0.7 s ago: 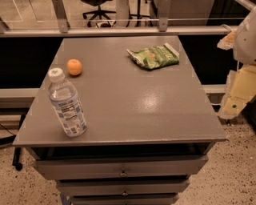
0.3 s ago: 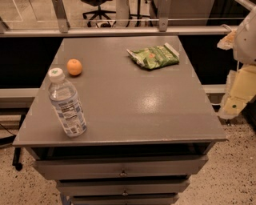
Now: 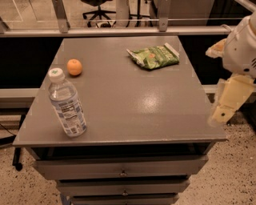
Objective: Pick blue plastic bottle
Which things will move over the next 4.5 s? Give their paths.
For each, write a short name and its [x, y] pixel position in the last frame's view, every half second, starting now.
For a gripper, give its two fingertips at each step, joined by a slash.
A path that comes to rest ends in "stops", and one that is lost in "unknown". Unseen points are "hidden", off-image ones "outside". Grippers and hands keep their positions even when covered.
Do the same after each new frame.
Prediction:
clear plastic bottle with blue label: [67, 103] [67, 103] [67, 103] [67, 103] [67, 103] [67, 103] [67, 103] [66, 100] [66, 97] [66, 97]
robot gripper: [213, 123]/[207, 53] [166, 132]/[165, 62] [138, 132]/[142, 65] [121, 127]/[127, 64] [104, 123]/[113, 63] [80, 118]/[93, 62] [66, 115]/[81, 62] [59, 106]/[70, 73] [56, 102]/[66, 79] [57, 101]/[67, 81]

